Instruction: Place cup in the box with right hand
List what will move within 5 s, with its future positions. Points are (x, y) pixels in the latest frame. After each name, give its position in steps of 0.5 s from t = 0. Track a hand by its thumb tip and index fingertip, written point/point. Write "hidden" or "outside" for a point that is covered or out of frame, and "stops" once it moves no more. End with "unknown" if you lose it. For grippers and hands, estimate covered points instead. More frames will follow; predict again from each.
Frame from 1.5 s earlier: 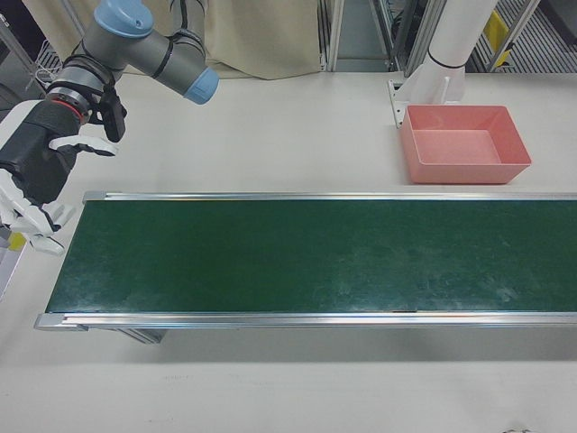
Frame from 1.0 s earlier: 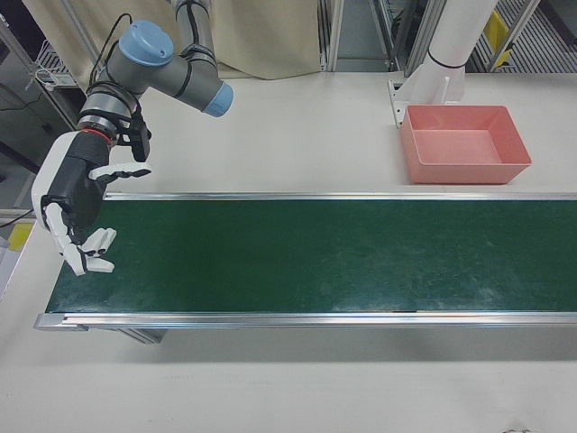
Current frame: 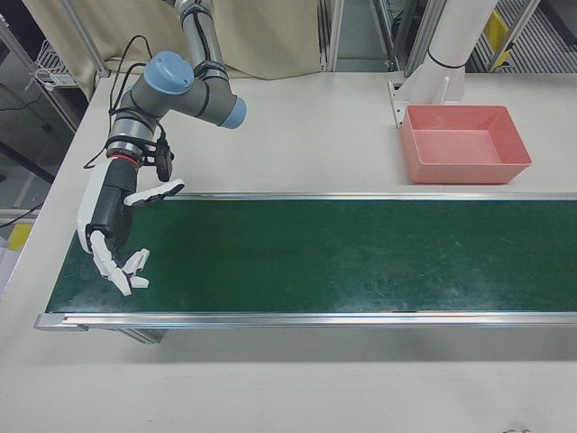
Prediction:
white five-fingered robot hand: (183, 183)/(128, 294) (184, 182)/(129, 293) (184, 182)/(130, 293) (185, 181)/(131, 292) (186, 180)/(132, 291) (187, 180)/(133, 290) (187, 179)/(135, 290) (188, 179)/(136, 290) (200, 181)/(151, 291) (251, 193)/(211, 295) (302, 205)/(272, 300)

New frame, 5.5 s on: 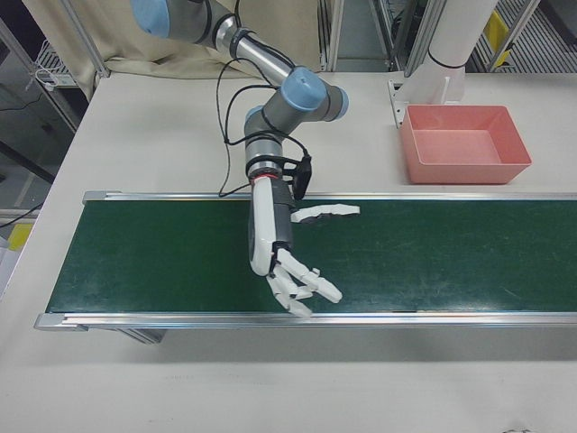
blue plastic cup: hidden hidden hidden hidden hidden hidden hidden hidden (575, 249) (568, 247) (552, 247)
white five-fingered robot hand: (359, 210)/(339, 300) (419, 206)/(406, 282) (480, 202)/(474, 265) (491, 208)/(487, 274) (499, 214)/(497, 283) (505, 219)/(504, 291) (501, 216)/(499, 291) (496, 213)/(495, 291) stops

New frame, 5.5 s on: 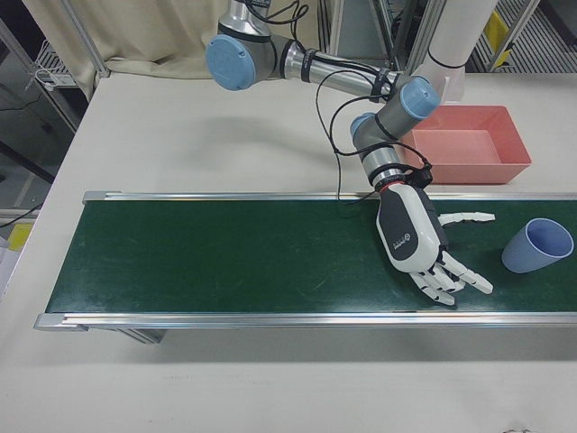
blue plastic cup: (536, 246) (512, 245) (497, 245) (492, 243) (485, 241) (479, 238) (497, 192) (515, 144) (512, 115) (501, 105) (487, 111)
white five-fingered robot hand: (494, 217)/(491, 290) (503, 215)/(502, 287) (504, 215)/(504, 286) (504, 215)/(503, 286) (501, 216)/(500, 277) (499, 217)/(498, 268) (510, 168)/(524, 217) (521, 117)/(551, 164) (519, 93)/(547, 132) (511, 84)/(533, 122) (501, 87)/(514, 130)

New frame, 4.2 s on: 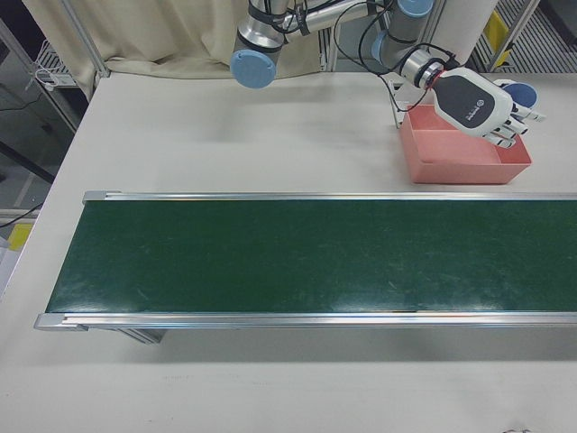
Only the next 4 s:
blue plastic cup: (510, 103) (494, 107) (484, 116) (478, 126) stops
white five-fingered robot hand: (518, 83)/(544, 118) (506, 86)/(523, 126) (497, 86)/(510, 133) (489, 86)/(502, 140) (447, 106)/(453, 166) (379, 141)/(375, 206) (295, 167)/(278, 235) (173, 170)/(138, 238) (103, 175)/(67, 234)

